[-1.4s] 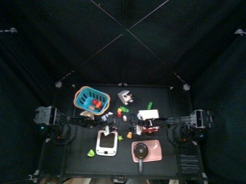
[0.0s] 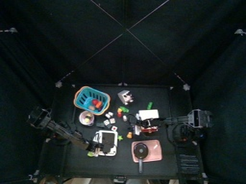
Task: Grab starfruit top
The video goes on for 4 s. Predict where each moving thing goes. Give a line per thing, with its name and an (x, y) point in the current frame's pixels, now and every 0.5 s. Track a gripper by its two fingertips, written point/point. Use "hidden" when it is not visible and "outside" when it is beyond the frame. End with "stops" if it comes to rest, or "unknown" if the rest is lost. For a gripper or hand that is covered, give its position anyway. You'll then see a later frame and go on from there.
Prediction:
robot's left gripper: (105, 142)/(103, 151) (99, 145)/(102, 154) (92, 150)/(97, 157) (87, 155)/(92, 162) (83, 145)/(88, 151) (84, 141)/(89, 147) (86, 148)/(91, 154) (87, 148)/(93, 154) (87, 147)/(93, 153)

